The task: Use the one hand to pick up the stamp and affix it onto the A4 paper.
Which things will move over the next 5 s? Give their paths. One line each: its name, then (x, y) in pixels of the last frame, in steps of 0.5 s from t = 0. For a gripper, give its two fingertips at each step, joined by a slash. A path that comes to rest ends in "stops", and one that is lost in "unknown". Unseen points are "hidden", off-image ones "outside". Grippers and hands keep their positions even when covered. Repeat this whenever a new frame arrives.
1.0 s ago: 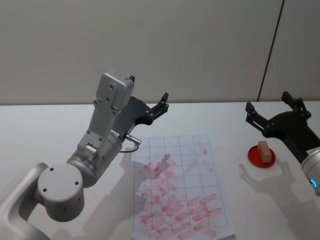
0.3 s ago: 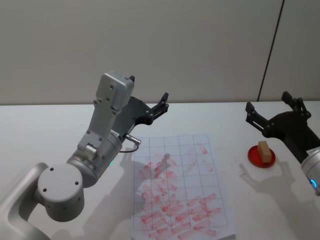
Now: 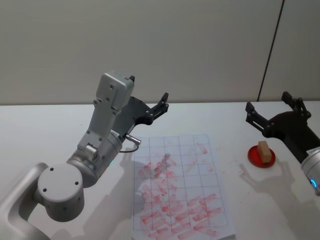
wooden stamp: (265, 152) (265, 152) (265, 152) (265, 152) (265, 152) (264, 152) (263, 152) (263, 149) (259, 143) (239, 128) (215, 131)
robot's right gripper: (248, 107)/(282, 97) (250, 110)/(285, 101) (255, 123)/(289, 118) (250, 135)/(283, 131) (250, 144)/(283, 140) (258, 148)/(278, 146) (260, 153)/(267, 152) (259, 153)/(266, 152) (259, 141)/(267, 140) (241, 121)/(248, 120) (212, 133)/(218, 131)

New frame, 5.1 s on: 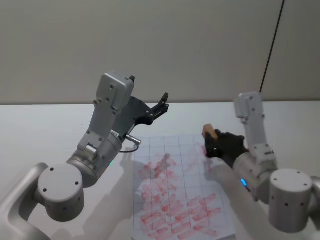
wooden stamp: (210, 134) (198, 143) (195, 147) (195, 147) (198, 140) (215, 117) (245, 116) (260, 133) (265, 145) (265, 149) (265, 149)
robot's right gripper: (207, 135)/(214, 134) (194, 144)/(201, 142) (192, 149)/(198, 147) (191, 152)/(197, 150) (192, 144)/(198, 142) (212, 115)/(219, 114) (244, 116)/(251, 115) (257, 134)/(264, 133) (263, 147)/(270, 146) (258, 146)/(271, 145) (251, 136)/(278, 133)

